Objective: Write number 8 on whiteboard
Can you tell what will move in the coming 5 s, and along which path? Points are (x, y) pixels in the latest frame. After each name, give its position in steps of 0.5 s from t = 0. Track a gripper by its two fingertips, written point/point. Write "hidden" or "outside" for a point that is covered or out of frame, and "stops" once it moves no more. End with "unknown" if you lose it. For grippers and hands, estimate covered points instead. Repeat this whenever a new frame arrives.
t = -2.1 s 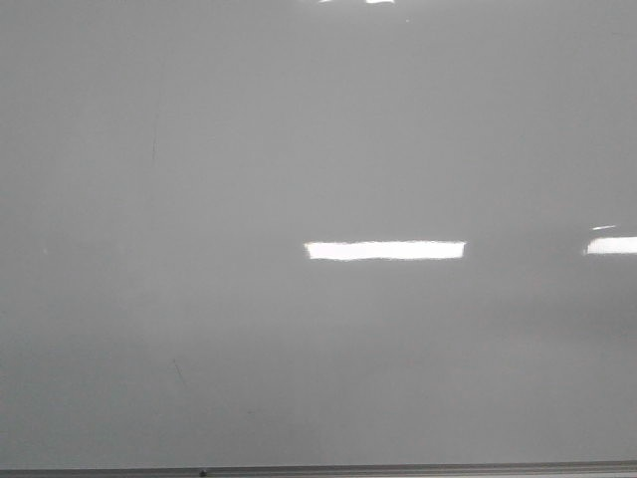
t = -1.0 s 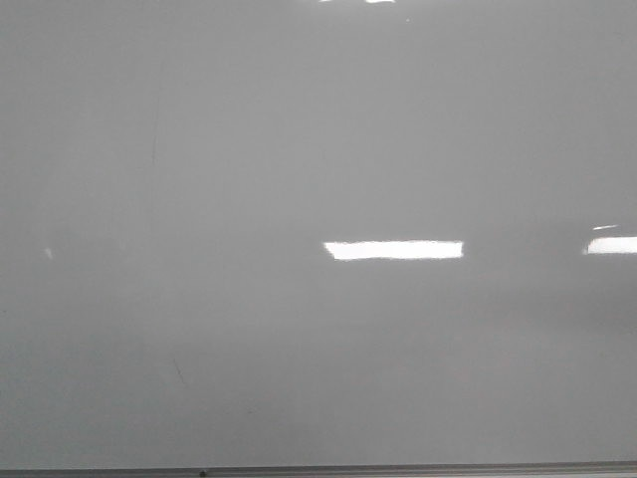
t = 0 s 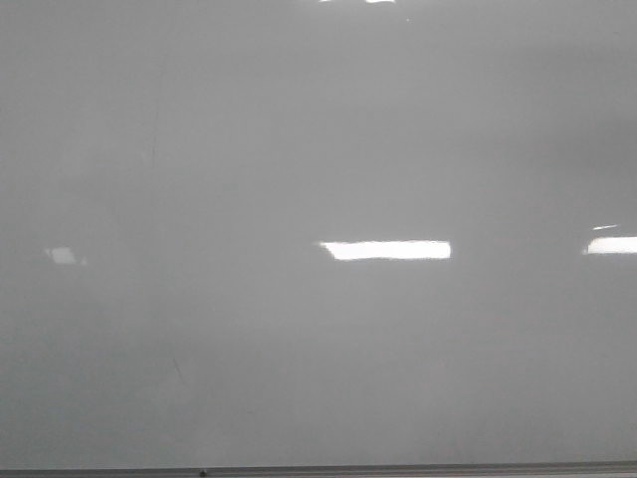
black whiteboard marker with red magnet: hidden hidden hidden hidden hidden hidden hidden (171, 72) (222, 88) (311, 118) (370, 138)
robot's left gripper: outside outside outside outside outside outside outside (49, 94)/(57, 98) (254, 164)/(256, 173) (309, 189)/(310, 201) (311, 188)/(311, 200)
robot's right gripper: outside outside outside outside outside outside outside outside outside (486, 103)/(481, 82) (419, 102)/(420, 92)

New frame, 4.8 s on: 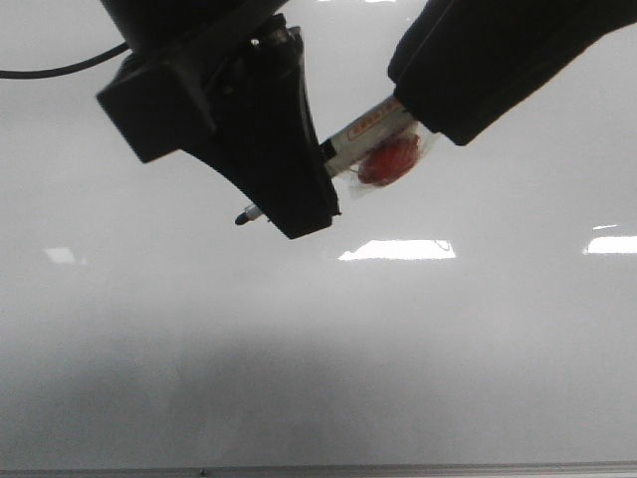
black whiteboard marker with red magnet: (368, 136) (372, 140) (577, 40) (576, 35) (543, 21) (467, 47) (487, 110) (481, 141) (479, 64) (455, 20) (564, 34)
robot's left gripper: (310, 189)/(311, 201) (311, 181)/(312, 210) (117, 22)/(132, 38) (91, 21)/(108, 35) (92, 20)/(110, 34) (95, 19)/(113, 31) (97, 18)/(115, 30) (99, 15)/(119, 26) (100, 14)/(120, 25) (100, 14)/(120, 25) outside
robot's right gripper: (415, 92)/(418, 81) (425, 107)/(424, 100) outside (621, 7)/outside outside (491, 6)/(510, 7) (518, 95)/(536, 95) (454, 129)/(472, 127) (493, 26)/(511, 27) outside outside

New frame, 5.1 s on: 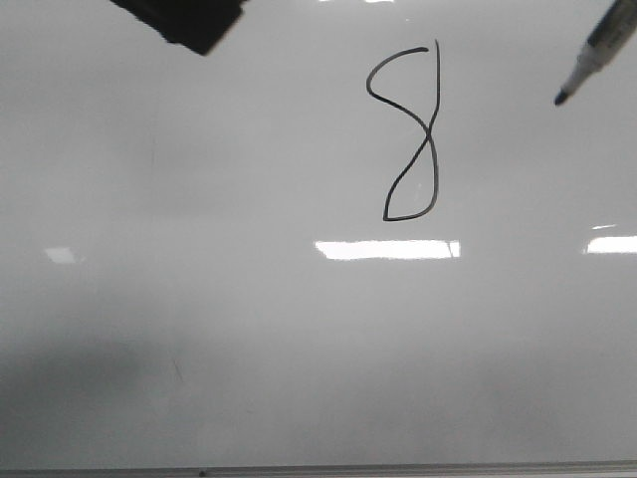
black whiteboard marker with red magnet: (604, 43) (519, 54) (481, 47) (368, 33) (199, 4) hidden hidden hidden hidden (1, 74) (1, 74)
robot's left gripper: (215, 7)/(230, 15) (495, 11)/(554, 5) (530, 26)/(567, 24) (486, 59)/(499, 62) outside outside outside outside outside outside outside

